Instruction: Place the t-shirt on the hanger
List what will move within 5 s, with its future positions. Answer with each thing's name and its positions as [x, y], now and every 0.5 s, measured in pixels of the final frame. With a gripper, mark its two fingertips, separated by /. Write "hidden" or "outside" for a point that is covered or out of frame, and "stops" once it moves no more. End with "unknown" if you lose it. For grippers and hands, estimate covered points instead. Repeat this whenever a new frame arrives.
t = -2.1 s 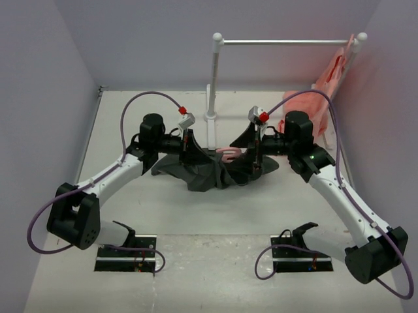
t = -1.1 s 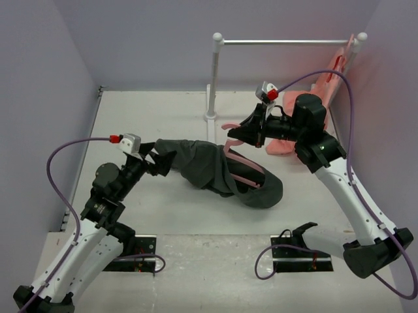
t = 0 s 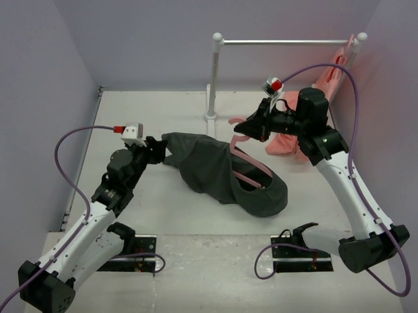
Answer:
dark grey t-shirt: [225, 173] [225, 175] [226, 176] [231, 185] [235, 177] [236, 175] [232, 171] [223, 168] [230, 169] [225, 169] [221, 171]
pink plastic hanger: [232, 155] [232, 157] [233, 159] [238, 170] [241, 160] [242, 157] [239, 154] [229, 152] [227, 146] [223, 146] [221, 150]
robot's left gripper: [155, 140]/[166, 140] [171, 141]/[172, 141] [167, 141]/[167, 141] [142, 132]/[147, 130] [165, 150]/[179, 161] [179, 160]/[179, 160] [162, 145]/[162, 145] [143, 140]/[144, 139] [216, 115]/[221, 129] [238, 148]/[238, 148] [238, 146]/[238, 146]
robot's right gripper: [235, 128]/[235, 127] [234, 129]/[235, 128] [235, 128]/[235, 127] [237, 140]/[237, 140] [244, 131]/[244, 131] [243, 129]/[243, 128] [245, 123]/[245, 122] [246, 133]/[246, 133] [231, 121]/[231, 120] [229, 126]/[229, 125] [228, 130]/[228, 129]

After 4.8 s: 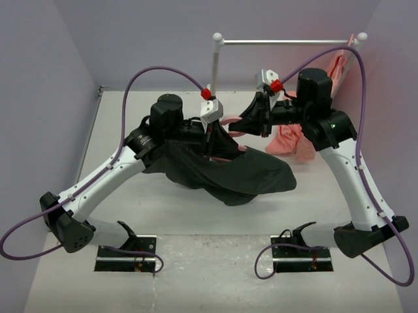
dark grey t-shirt: [222, 170] [220, 174] [218, 177] [220, 177] [219, 174] [200, 162] [190, 156] [192, 163] [210, 170] [208, 168] [208, 166]
pink plastic hanger: [221, 148] [221, 153] [221, 158] [221, 157] [217, 153] [198, 137] [191, 130] [202, 137] [212, 142] stops
robot's left gripper: [238, 145]/[238, 149] [234, 141]/[235, 147] [223, 129]/[229, 147] [233, 139]/[234, 150] [239, 144]/[239, 144] [210, 120]/[211, 120] [203, 114]/[203, 115] [211, 119]/[211, 119] [226, 132]/[226, 133] [221, 131]/[220, 131] [217, 100]/[217, 120]
robot's right gripper: [229, 127]/[229, 126] [231, 129]/[231, 128] [230, 135]/[230, 135] [230, 134]/[229, 133] [227, 133]/[227, 128] [255, 145]/[271, 133] [262, 134]/[262, 134] [268, 129]/[288, 121] [238, 159]/[244, 139] [241, 151]/[241, 151] [241, 151]/[241, 150]

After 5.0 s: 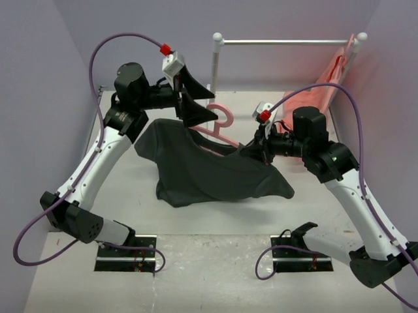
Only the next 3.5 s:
dark grey t-shirt: [208, 166] [227, 150] [248, 144] [257, 123] [256, 119] stops
pink plastic hanger: [212, 138] [245, 115] [276, 96] [286, 67] [282, 67] stops
robot's left gripper: [214, 96]/[218, 115] [123, 86]/[150, 82] [125, 140]/[151, 141] [130, 152]/[155, 154] [132, 153]/[156, 155] [107, 160]/[131, 151] [105, 156]/[130, 149] [105, 155]/[130, 149]
robot's right gripper: [242, 150]/[242, 150] [278, 129]/[279, 129] [287, 107]/[288, 107] [288, 80]/[289, 80] [280, 85]/[283, 85] [293, 116]/[321, 118] [288, 149]/[314, 149] [287, 148]/[312, 149]

